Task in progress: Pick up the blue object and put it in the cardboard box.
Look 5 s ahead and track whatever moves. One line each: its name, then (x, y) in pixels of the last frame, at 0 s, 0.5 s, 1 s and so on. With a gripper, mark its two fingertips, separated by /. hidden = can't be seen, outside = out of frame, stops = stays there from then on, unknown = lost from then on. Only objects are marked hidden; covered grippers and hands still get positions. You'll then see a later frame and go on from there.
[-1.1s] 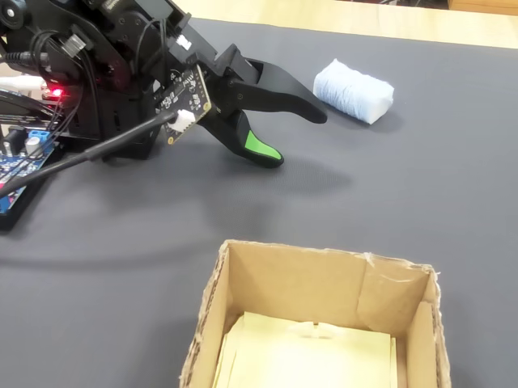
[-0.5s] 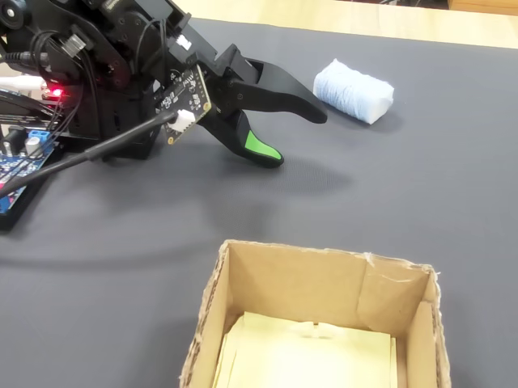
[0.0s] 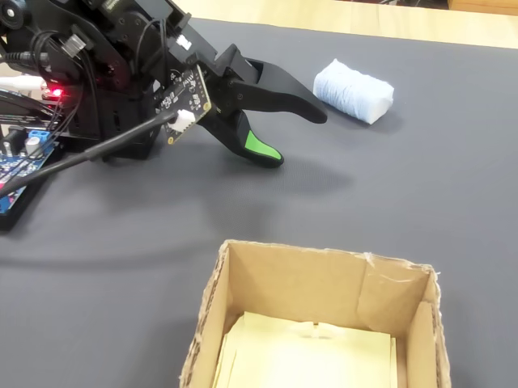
light blue yarn-wrapped block: (354, 92) (354, 92) (354, 92) (354, 92) (354, 92) (354, 92) (354, 92) (355, 90) (364, 79) (372, 69) (377, 81)
gripper: (313, 133)/(281, 158) (313, 133)/(281, 158) (313, 133)/(281, 158) (313, 130)/(282, 154) (316, 99)/(287, 128) (303, 76)/(278, 107) (329, 35)/(300, 69) (359, 52)/(326, 76) (347, 73)/(330, 85) (372, 36)/(355, 55) (396, 50)/(377, 74)

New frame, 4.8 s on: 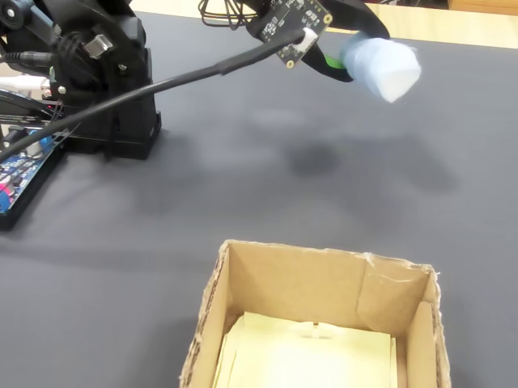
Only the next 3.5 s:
light blue yarn-wrapped block: (381, 65) (369, 101) (354, 135) (356, 229) (359, 323) (360, 380) stops
gripper: (386, 36)/(368, 59) (392, 75)/(374, 98) (401, 106)/(388, 129) (341, 270)/(334, 266) (388, 240)/(358, 244) (453, 46)/(405, 99) (396, 45)/(359, 86) (320, 126)/(285, 148)

